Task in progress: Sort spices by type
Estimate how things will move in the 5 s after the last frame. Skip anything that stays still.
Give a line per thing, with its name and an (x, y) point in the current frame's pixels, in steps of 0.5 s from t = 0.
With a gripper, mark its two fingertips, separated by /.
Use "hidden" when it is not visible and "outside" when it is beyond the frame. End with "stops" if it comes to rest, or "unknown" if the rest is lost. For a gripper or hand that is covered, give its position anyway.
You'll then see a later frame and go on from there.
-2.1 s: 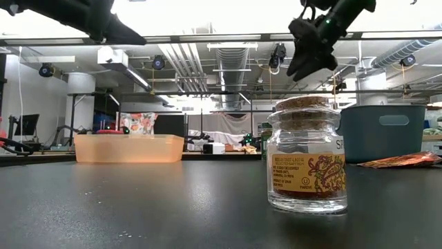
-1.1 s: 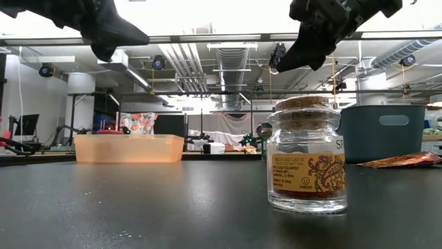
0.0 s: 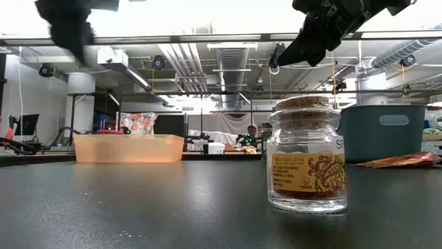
red spice tin: hidden hidden hidden hidden hidden hidden hidden (1, 141) (0, 137) (1, 123) (97, 59)
left gripper: (86, 66)/(81, 61) (47, 88)/(44, 83) (8, 110)/(7, 106) (0, 118)/(0, 116) (0, 122)/(0, 122) (0, 124)/(0, 126) (0, 129)/(0, 130) (0, 133)/(0, 135) (0, 133)/(0, 135) (0, 119)/(0, 120) (102, 50)/(95, 53)

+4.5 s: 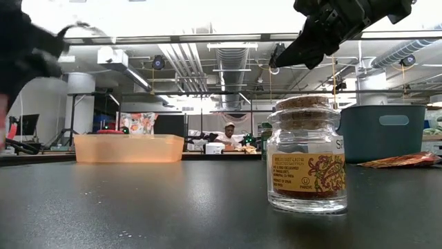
red spice tin: (1, 123) (97, 59) (133, 92) (149, 121) (148, 136) (148, 144) stops
left gripper: (0, 119)/(0, 120) (102, 50)/(95, 53) (137, 88)/(133, 90) (153, 116)/(151, 118) (153, 131)/(150, 133) (152, 139)/(148, 140) (153, 139)/(148, 141) (153, 132)/(148, 134) (157, 121)/(151, 122) (166, 102)/(160, 104) (175, 84)/(170, 85)
right gripper: (275, 64)/(277, 67) (276, 66)/(278, 69) (278, 68)/(280, 71) (278, 68)/(280, 71) (278, 68)/(280, 71) (278, 68)/(280, 71) (278, 68)/(280, 71) (278, 68)/(280, 71) (282, 70)/(285, 74) (294, 76)/(297, 79) (306, 82)/(309, 85)

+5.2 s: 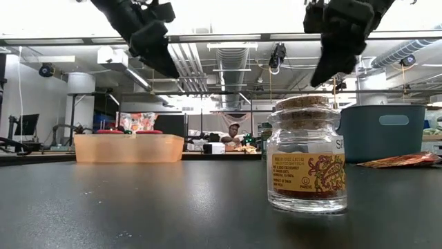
orange taco seasoning packet: (402, 160) (402, 160) (402, 160) (402, 160) (402, 160) (402, 160) (402, 160) (402, 160) (402, 160) (401, 160) (386, 160)
left gripper: (179, 77)/(173, 78) (193, 51)/(189, 55) (200, 25)/(195, 28) (186, 23)/(179, 33) (176, 31)/(172, 45) (172, 36)/(172, 50) (172, 43)/(170, 54) stops
right gripper: (311, 84)/(314, 87) (340, 101)/(343, 103) (361, 129)/(365, 131) (373, 125)/(377, 127) (380, 125)/(384, 127) (379, 126)/(384, 127) (378, 128)/(380, 129) (383, 137)/(373, 141) (380, 155)/(371, 163) (379, 160)/(374, 166) (367, 165)/(365, 170)

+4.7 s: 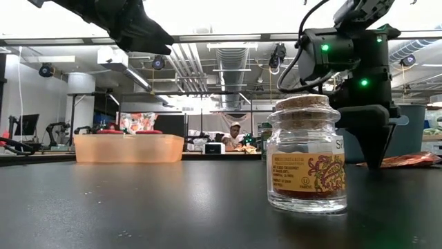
orange taco seasoning packet: (401, 160) (377, 160) (373, 160) (369, 160) (361, 160) (352, 161) (351, 161) (349, 159) (331, 142) (291, 104) (251, 66)
left gripper: (174, 42)/(171, 53) (174, 42)/(171, 53) (174, 42)/(171, 53) (175, 40)/(172, 51) (176, 38)/(173, 50) (176, 36)/(173, 49) (175, 28)/(175, 46) (175, 25)/(176, 45) (185, 26)/(183, 44) (207, 29)/(201, 44) (230, 31)/(219, 44)
right gripper: (376, 165)/(374, 170) (361, 165)/(360, 169) (333, 131)/(329, 134) (350, 148)/(347, 151) (354, 160)/(352, 164) (326, 128)/(331, 131) (321, 147)/(334, 151) (326, 157)/(336, 160) (316, 142)/(321, 145) (281, 101)/(285, 104) (247, 59)/(248, 63)

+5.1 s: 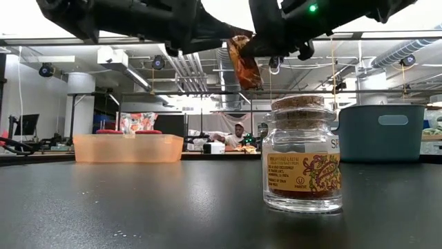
orange taco seasoning packet: (243, 59) (232, 52) (228, 48) (230, 26) (231, 19) (236, 20) (245, 25) (255, 30) (264, 35) (265, 34) (230, 20)
left gripper: (235, 32)/(222, 44) (238, 33)/(223, 42) (231, 28)/(228, 32) (224, 5)/(221, 7) (221, 0)/(219, 0) (222, 0)/(219, 2) (227, 1)/(223, 7) (233, 2)/(227, 13) (238, 3)/(231, 19) (258, 6)/(246, 16) (269, 8)/(254, 14)
right gripper: (240, 50)/(241, 55) (232, 45)/(234, 48) (238, 37)/(238, 37) (248, 33)/(239, 17) (244, 20)/(235, 7) (250, 14)/(243, 8) (259, 18)/(254, 14) (269, 23)/(264, 21) (278, 28)/(275, 28) (280, 28)/(276, 29) (279, 37)/(276, 36)

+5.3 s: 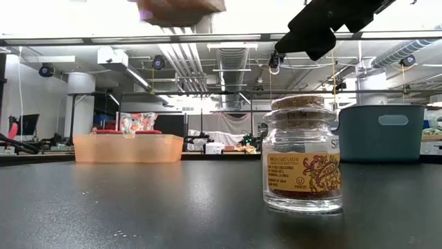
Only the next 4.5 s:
right gripper: (276, 50)/(274, 46) (270, 38)/(275, 25) (264, 26)/(276, 4) (262, 25)/(275, 0) (262, 26)/(274, 1) (262, 26)/(275, 1) (262, 27)/(276, 0) (262, 29)/(277, 0) (261, 26)/(278, 0) (259, 22)/(278, 0)

